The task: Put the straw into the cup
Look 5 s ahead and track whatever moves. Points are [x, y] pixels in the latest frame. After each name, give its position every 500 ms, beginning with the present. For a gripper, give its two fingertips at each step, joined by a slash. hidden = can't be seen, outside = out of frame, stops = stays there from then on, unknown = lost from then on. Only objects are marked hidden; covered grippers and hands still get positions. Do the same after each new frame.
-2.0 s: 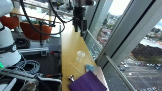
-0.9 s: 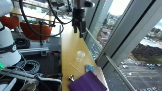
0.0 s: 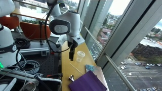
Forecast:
thin white straw: [76, 69] [76, 69] [76, 69] [76, 69] [76, 69] [76, 69] [77, 68] [77, 67] [78, 67] [78, 66] [74, 61]
gripper: [72, 60]/[73, 53] [76, 66]/[79, 59] [76, 67]/[80, 61] [76, 67]/[80, 61] [74, 68]/[78, 63] [75, 68]/[79, 63] [74, 70]/[78, 65] [76, 69]/[78, 66] [78, 67]/[78, 66] [77, 66]/[78, 66] [73, 63]/[74, 62]

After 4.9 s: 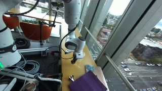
thin white straw: [74, 62] [73, 53] [74, 50] [74, 47] [76, 47] [78, 49] [79, 50] [79, 49] [79, 47] [79, 48] [79, 49]
gripper: [74, 63]/[74, 63] [72, 53]/[72, 53] [72, 45]/[72, 45] [72, 47]/[73, 46] [73, 46]/[73, 45] [76, 48]/[76, 47] [77, 49]/[77, 49] [78, 48]/[78, 48] [77, 45]/[77, 45] [77, 47]/[77, 47] [77, 48]/[78, 48]

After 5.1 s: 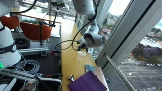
thin white straw: [79, 49] [78, 48] [78, 49] [78, 49] [79, 51] [79, 52] [80, 54] stops
gripper: [77, 48]/[77, 48] [76, 47]/[76, 47] [76, 48]/[77, 47] [76, 48]/[76, 47] [77, 49]/[77, 49] [78, 50]/[78, 49] [78, 51]/[81, 49] [78, 50]/[83, 46] [74, 43]/[76, 38] [70, 46]/[71, 41] [77, 49]/[76, 43]

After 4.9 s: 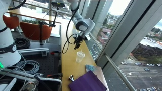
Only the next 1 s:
gripper: [75, 49]/[74, 44] [84, 46]/[82, 41] [84, 47]/[82, 42]

